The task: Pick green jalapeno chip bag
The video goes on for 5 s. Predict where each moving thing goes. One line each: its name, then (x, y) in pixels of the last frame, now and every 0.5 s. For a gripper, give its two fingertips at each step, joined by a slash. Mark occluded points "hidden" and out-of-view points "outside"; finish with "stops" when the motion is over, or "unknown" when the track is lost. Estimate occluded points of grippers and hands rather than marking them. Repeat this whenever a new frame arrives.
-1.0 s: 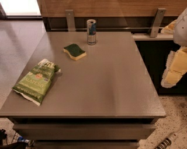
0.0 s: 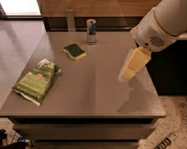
green jalapeno chip bag: (36, 81) (36, 81) (36, 81) (36, 81) (36, 81) (36, 81) (36, 81) (32, 82) (29, 83) (26, 81) (26, 80)
robot gripper with yellow fingers: (122, 80)/(131, 32) (94, 80)/(109, 35) (80, 81)/(97, 38) (66, 83)/(84, 42) (52, 88)/(70, 49) (39, 92)/(56, 57) (28, 95)/(44, 64) (26, 94)/(39, 71) (24, 94)/(34, 77) (24, 90)/(29, 80) (24, 88)/(29, 80)

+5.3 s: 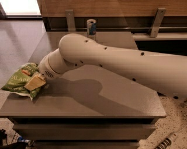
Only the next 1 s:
green jalapeno chip bag: (25, 80) (25, 68) (24, 57)
robot gripper with yellow fingers: (25, 88)/(29, 80) (25, 77)/(29, 68) (25, 65)/(29, 57)

